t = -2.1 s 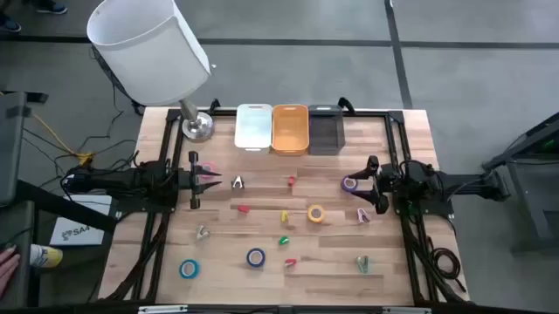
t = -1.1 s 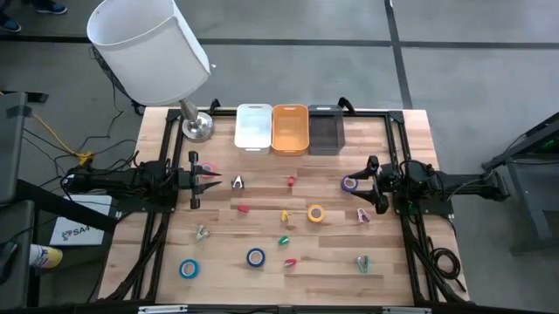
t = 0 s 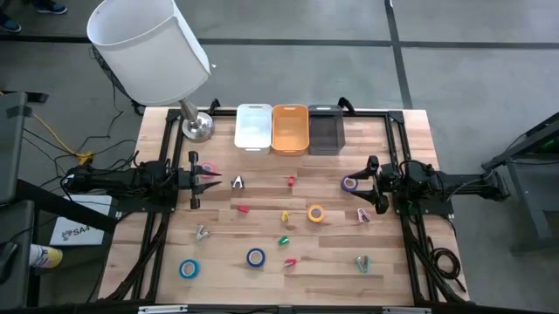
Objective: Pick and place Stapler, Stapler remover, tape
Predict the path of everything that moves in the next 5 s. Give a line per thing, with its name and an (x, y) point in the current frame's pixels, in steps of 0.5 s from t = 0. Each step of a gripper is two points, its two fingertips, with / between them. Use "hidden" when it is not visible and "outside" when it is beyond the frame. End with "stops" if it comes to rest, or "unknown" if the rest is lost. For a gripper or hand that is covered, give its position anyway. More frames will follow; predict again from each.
robot's right gripper: (350, 192)/(347, 178) (350, 192)/(347, 178) (350, 192)/(347, 179) (350, 191)/(347, 179) (348, 187)/(347, 180) (350, 180)/(357, 177) (351, 181)/(362, 178) (352, 186)/(364, 181) (354, 189)/(363, 186) (352, 188)/(354, 187) (341, 153)/(343, 152)

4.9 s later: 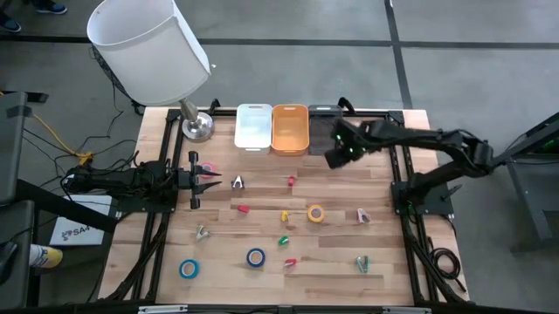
robot's right gripper: (342, 158)/(343, 157) (332, 132)/(333, 131) (330, 135)/(332, 133) (329, 136)/(334, 132) (331, 135)/(336, 131) (330, 165)/(330, 159) (330, 204)/(328, 197) (324, 219)/(321, 213) (321, 221)/(318, 215) (318, 223)/(315, 217) (317, 217)/(316, 216)

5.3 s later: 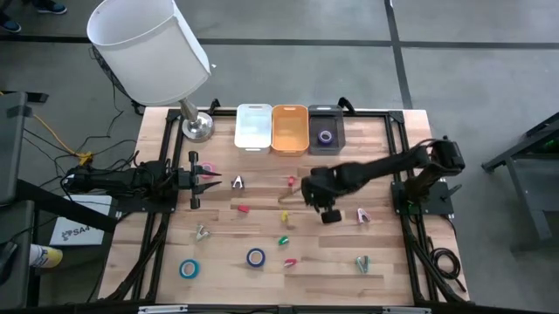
robot's right gripper: (318, 200)/(317, 198) (323, 155)/(324, 153) (325, 135)/(327, 133) (324, 137)/(326, 135) (321, 138)/(326, 134) (315, 151)/(313, 142) (304, 173)/(297, 167) (296, 181)/(289, 176) stops

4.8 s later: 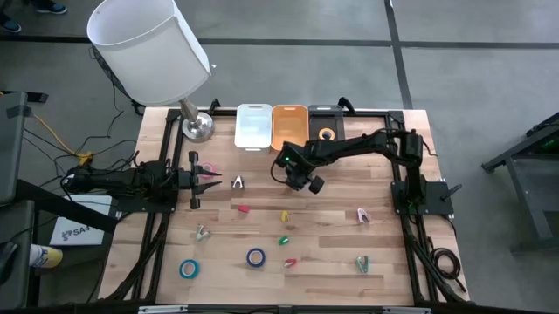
robot's right gripper: (292, 183)/(289, 180) (290, 165)/(289, 162) (294, 135)/(293, 131) (295, 136)/(295, 132) (293, 141)/(293, 134) (289, 174)/(284, 168) (290, 211)/(282, 208) (285, 216)/(278, 213) (291, 214)/(278, 211) (291, 217)/(281, 214) (290, 218)/(281, 216)

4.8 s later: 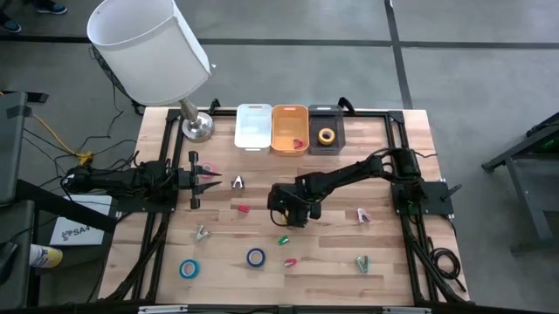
robot's right gripper: (291, 218)/(281, 216) (289, 219)/(282, 216) (288, 218)/(285, 217) (286, 186)/(285, 183) (294, 140)/(295, 137) (291, 140)/(292, 138) (291, 142)/(296, 138) (287, 145)/(295, 137) (293, 163)/(297, 151) (293, 196)/(292, 182) (293, 207)/(290, 193)

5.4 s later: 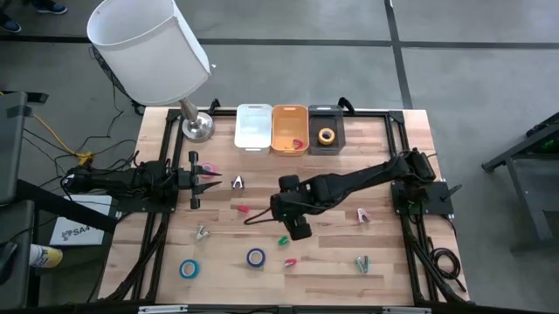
robot's right gripper: (286, 219)/(283, 204) (283, 238)/(279, 224) (289, 246)/(283, 233) (289, 246)/(283, 234) (288, 244)/(284, 236) (287, 241)/(285, 236) (287, 234)/(286, 230) (291, 203)/(290, 200) (295, 158)/(295, 154) (294, 133)/(295, 130) (290, 138)/(292, 137)

